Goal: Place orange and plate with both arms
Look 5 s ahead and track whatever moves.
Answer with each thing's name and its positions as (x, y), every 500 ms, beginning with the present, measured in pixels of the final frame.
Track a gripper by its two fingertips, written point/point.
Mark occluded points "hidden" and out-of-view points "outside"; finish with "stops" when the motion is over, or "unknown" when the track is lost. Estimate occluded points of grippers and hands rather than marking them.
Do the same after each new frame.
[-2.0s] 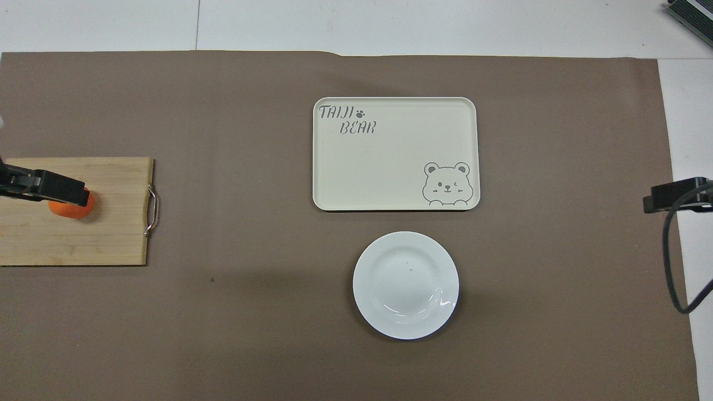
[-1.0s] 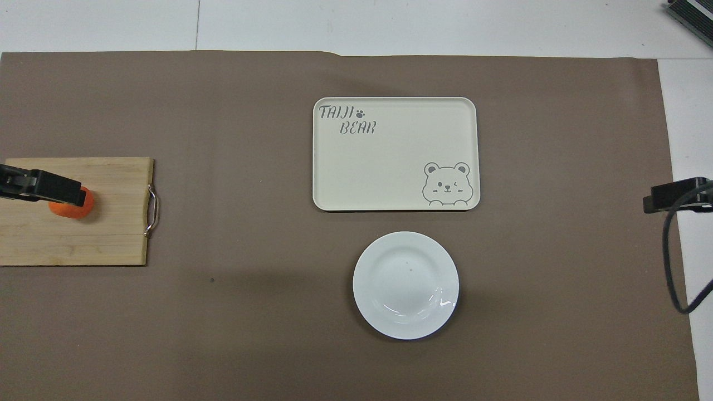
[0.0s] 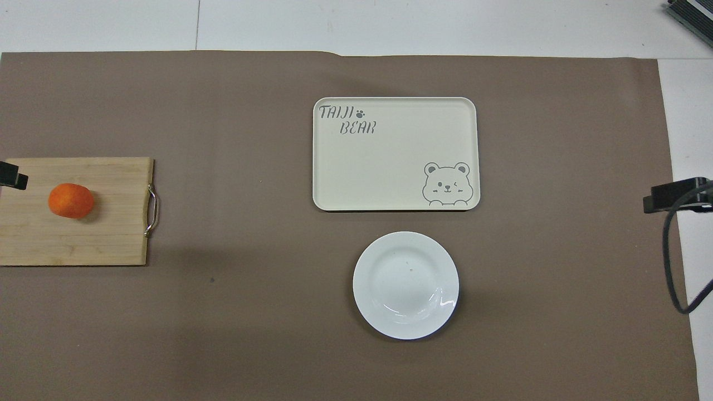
orange: (71, 200) (71, 200) (71, 200) (71, 200) (71, 200) (60, 192) (36, 180) (33, 175) (99, 175) (215, 202) (280, 226)
robot's left gripper: (18, 182)/outside (2, 174)/outside (40, 191)/outside (69, 200)/(27, 195) (91, 204)/(52, 200) (86, 200)/(55, 197) (60, 184)/(23, 186) (53, 183)/(9, 185) (132, 180)/(87, 183) (244, 206)/(199, 210) (333, 243)/(293, 249)

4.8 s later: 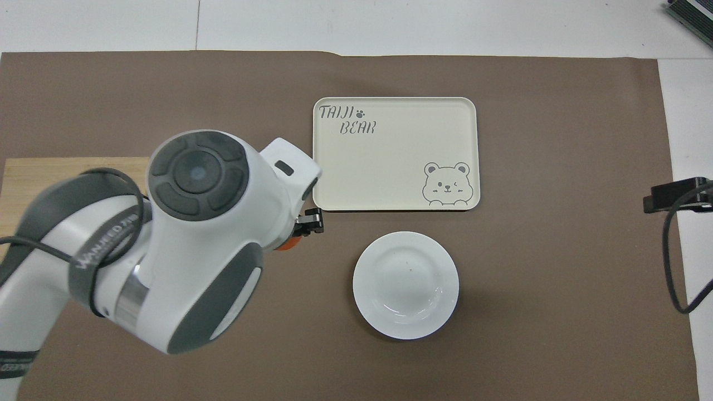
orange: (280, 226) hidden hidden (411, 283) stops
robot's left gripper: (308, 229)/(266, 235) (385, 264)/(349, 270) (417, 278)/(386, 284) (428, 278)/(389, 285) (387, 232)/(343, 244) (302, 186)/(256, 196) (188, 174)/(136, 177) (99, 177)/(40, 177) (81, 178)/(19, 177) stops
robot's right gripper: outside/(650, 205) outside/(650, 205) outside/(650, 205) outside/(650, 205) outside/(650, 205) outside/(650, 205) outside/(650, 205) (710, 208)/(643, 206) (678, 214)/(620, 210) (614, 201)/(568, 195) (538, 188)/(503, 177)

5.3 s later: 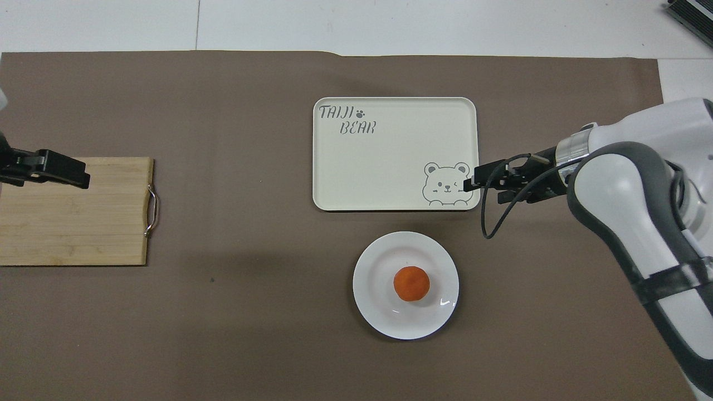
orange: (411, 283) (411, 283) (411, 283) (411, 283) (411, 283) (408, 283) (403, 284) (399, 269) (397, 252) (397, 203) (398, 156)
white round plate: (405, 285) (405, 285) (405, 285) (405, 285) (405, 285) (404, 285) (402, 284) (400, 269) (396, 252) (396, 206) (397, 158)
robot's right gripper: (496, 199)/(465, 188) (481, 241)/(452, 234) (470, 271)/(448, 267) (470, 281)/(453, 279) (461, 293)/(445, 289) (452, 295)/(441, 293) (446, 294)/(445, 294) (443, 281)/(442, 281) (439, 267)/(439, 267) (438, 224)/(438, 224) (440, 176)/(440, 175)

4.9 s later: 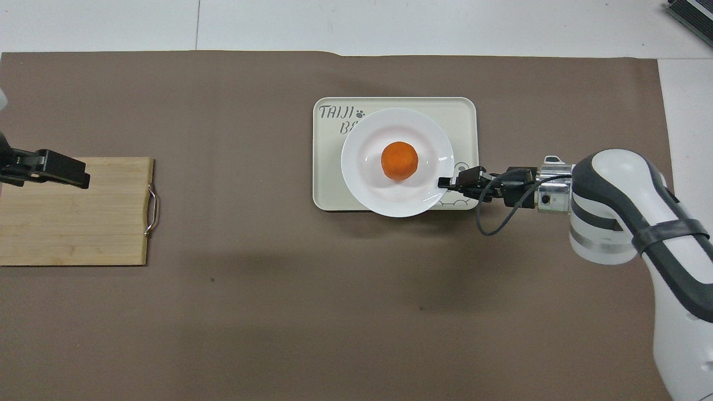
orange: (399, 160) (396, 129) (389, 140) (389, 153) (395, 155) stops
white round plate: (398, 163) (394, 132) (389, 143) (389, 155) stops
robot's right gripper: (440, 185)/(440, 184) (434, 155)/(433, 154) (428, 163)/(427, 162) (428, 175)/(427, 173) (446, 180)/(434, 167) (481, 177)/(458, 164) (558, 174)/(520, 170) (633, 180)/(585, 180) (697, 194)/(638, 196) outside/(655, 200) outside/(654, 214)

